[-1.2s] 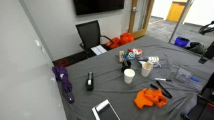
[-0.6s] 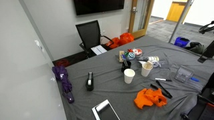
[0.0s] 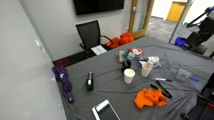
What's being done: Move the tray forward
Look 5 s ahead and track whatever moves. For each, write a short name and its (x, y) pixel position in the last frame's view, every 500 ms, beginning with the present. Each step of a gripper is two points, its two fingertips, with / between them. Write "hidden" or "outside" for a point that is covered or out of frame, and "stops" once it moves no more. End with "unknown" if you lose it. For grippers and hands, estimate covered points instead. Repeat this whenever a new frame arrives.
gripper: (194, 47)/(185, 49) (184, 45)/(172, 45) (178, 45)/(166, 44) (178, 45)/(166, 44) (180, 45)/(170, 43) (176, 49)/(167, 47) (175, 53)/(166, 52) (174, 54)/(166, 53) (174, 54)/(165, 54) (173, 59)/(165, 59) (172, 62)/(164, 62)

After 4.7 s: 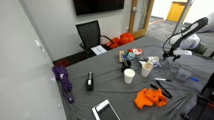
clear plastic tray with ribbon spools: (154, 62) (154, 62) (155, 62) (159, 62) (165, 62) (169, 63) (173, 63) (176, 63) (178, 64) stops
gripper: (173, 61)/(164, 60) (171, 63)/(165, 63) (169, 62)/(168, 62) (174, 62)/(173, 62) (181, 62)/(181, 62) (185, 61)/(185, 61) (191, 61)/(191, 61) (193, 60)/(193, 60) (194, 60)/(193, 61) (197, 59)/(192, 60) (194, 57)/(188, 59)

